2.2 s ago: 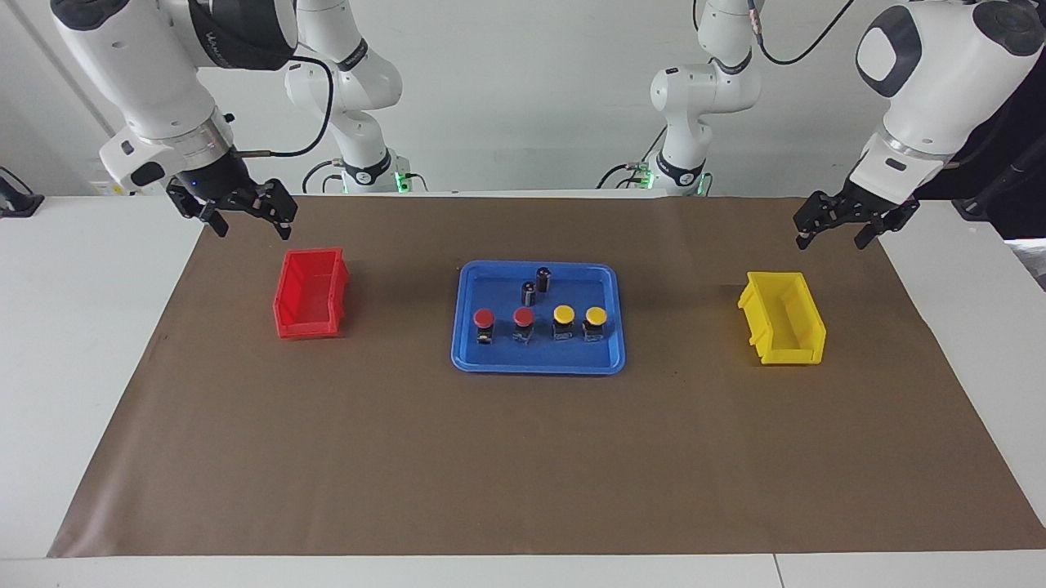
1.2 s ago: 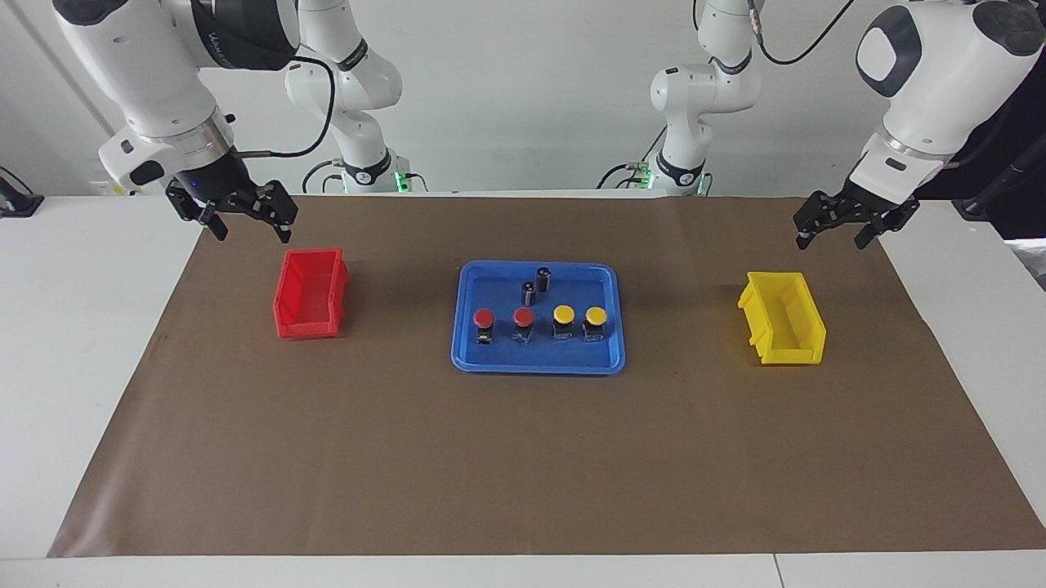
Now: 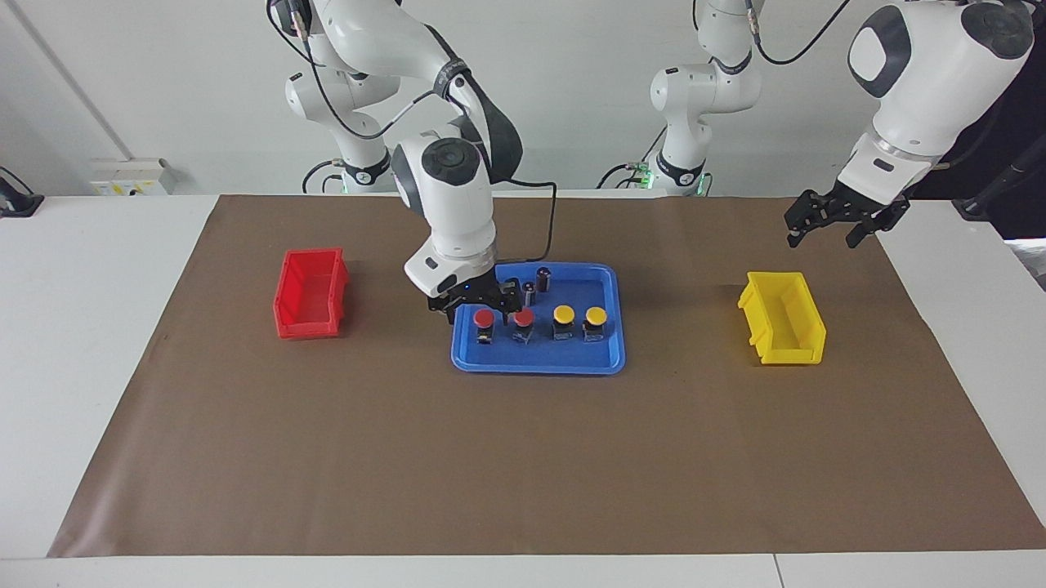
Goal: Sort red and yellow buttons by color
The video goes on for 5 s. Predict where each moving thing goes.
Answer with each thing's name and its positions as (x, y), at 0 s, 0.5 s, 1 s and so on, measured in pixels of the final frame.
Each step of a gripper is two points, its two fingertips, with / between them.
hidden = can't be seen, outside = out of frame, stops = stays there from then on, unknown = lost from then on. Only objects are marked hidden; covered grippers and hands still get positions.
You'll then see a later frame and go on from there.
red push button: (484, 325) (484, 325) (484, 325) (484, 325) (473, 317) (411, 288) (306, 262) (305, 268) (305, 274) stops
robot's left gripper: (795, 244)/(850, 244) (795, 244)/(850, 244) (795, 244)/(850, 244) (795, 244)/(850, 244) (792, 244)/(847, 244) (745, 253)/(800, 253) (611, 295)/(660, 293) (575, 328)/(613, 325) (578, 326)/(614, 323) (581, 319)/(613, 315) (587, 320)/(607, 317)
robot's right gripper: (453, 321)/(503, 323) (459, 323)/(498, 323) (468, 322)/(501, 322) (470, 323)/(497, 323) (473, 321)/(493, 321) (369, 274)/(392, 273) (295, 256)/(316, 253) (285, 265)/(305, 262) (294, 272)/(313, 269) stops

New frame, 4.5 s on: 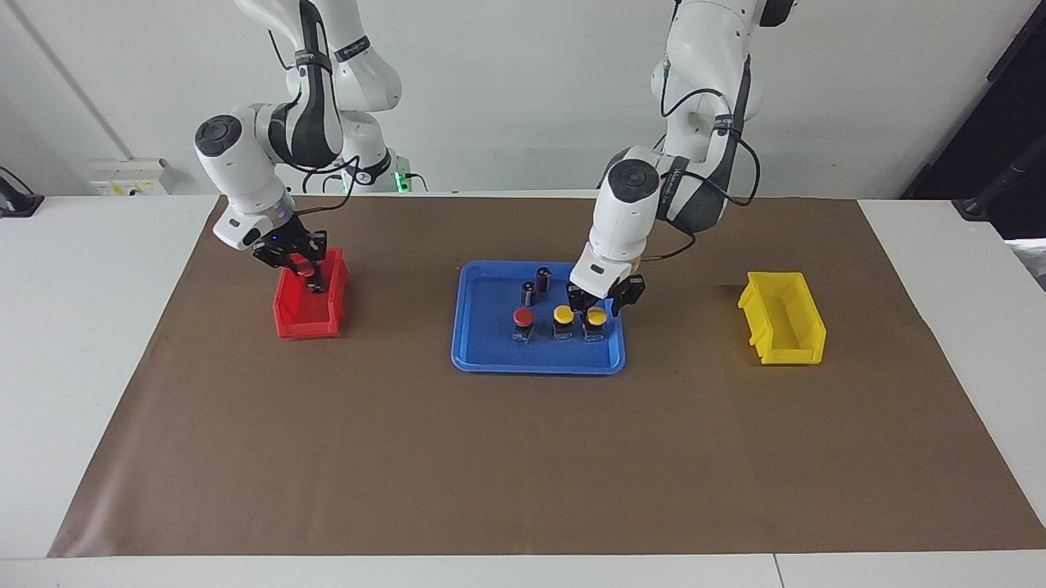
red push button: (523, 325) (523, 325) (523, 325) (523, 325) (523, 325) (523, 325) (523, 325) (523, 325) (513, 324) (414, 303) (331, 299)
yellow push button: (595, 323) (596, 323) (636, 295) (765, 272) (788, 299) (786, 309) (780, 306) stops
robot's left gripper: (582, 319)/(612, 315) (587, 320)/(607, 317) (625, 291)/(647, 286) (790, 262)/(813, 260) (793, 291)/(814, 289) (786, 303)/(806, 300) (776, 306)/(794, 303) (776, 299)/(795, 296) (776, 299)/(795, 296) (784, 291)/(813, 287) (717, 278)/(768, 274)
robot's right gripper: (299, 274)/(317, 271) (292, 275)/(320, 270) (276, 255)/(309, 249) (373, 264)/(413, 261) (477, 311)/(514, 311) (507, 329)/(542, 328) (505, 331)/(538, 330) (509, 324)/(538, 323) (511, 326)/(530, 326) (397, 296)/(420, 296) (319, 295)/(341, 293)

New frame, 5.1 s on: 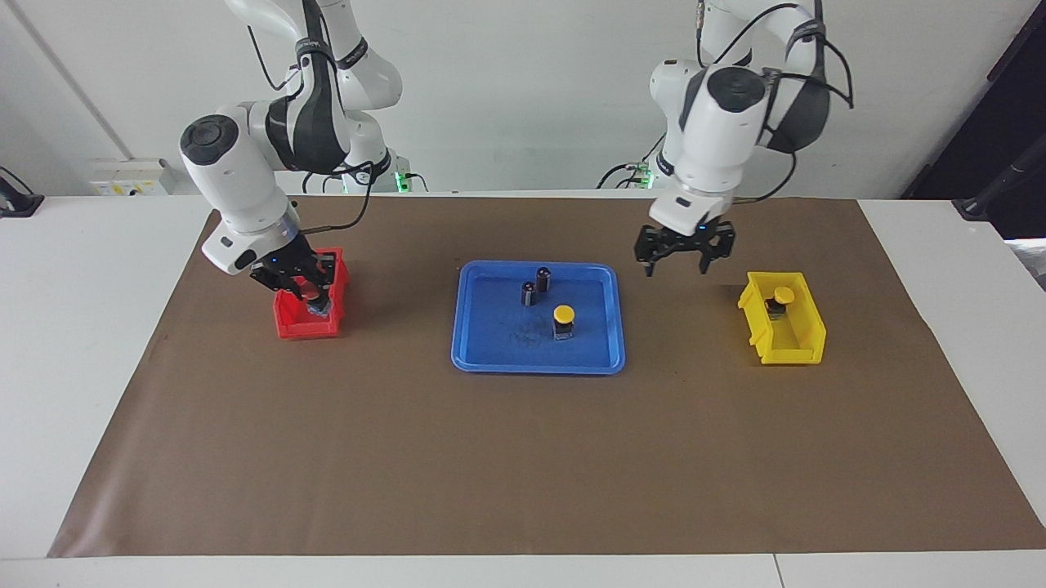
yellow push button: (562, 322) (562, 322) (562, 322) (563, 321) (624, 302) (755, 312) (803, 331) (797, 333) stops
robot's left gripper: (654, 275)/(704, 272) (545, 303)/(591, 303) (541, 327)/(582, 326) (552, 328)/(572, 326) (600, 303)/(619, 299) (781, 319)/(801, 317) (795, 338)/(813, 336) (801, 335)/(819, 334) (787, 337)/(805, 337) (782, 338)/(801, 337) (783, 333)/(812, 332)
robot's right gripper: (303, 298)/(325, 295) (292, 293)/(312, 290) (293, 297)/(313, 295) (298, 301)/(318, 299) (296, 301)/(324, 297) (282, 292)/(316, 286) (230, 242)/(286, 237) (196, 216)/(256, 215) stops

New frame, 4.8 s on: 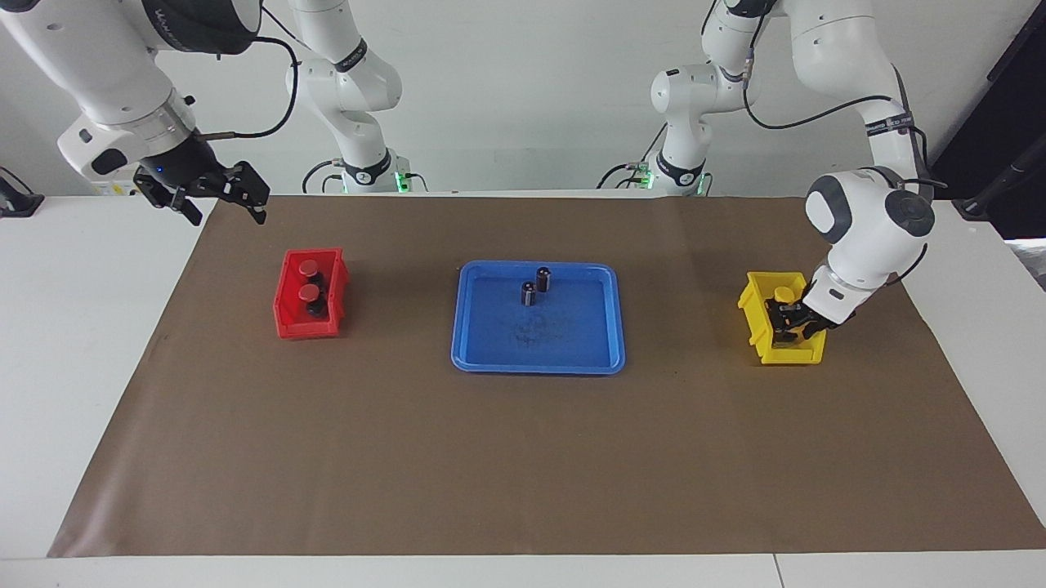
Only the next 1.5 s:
robot's left gripper: (778, 338)/(806, 337) (799, 312)/(843, 311) (824, 241)/(880, 243) (820, 214)/(881, 218)

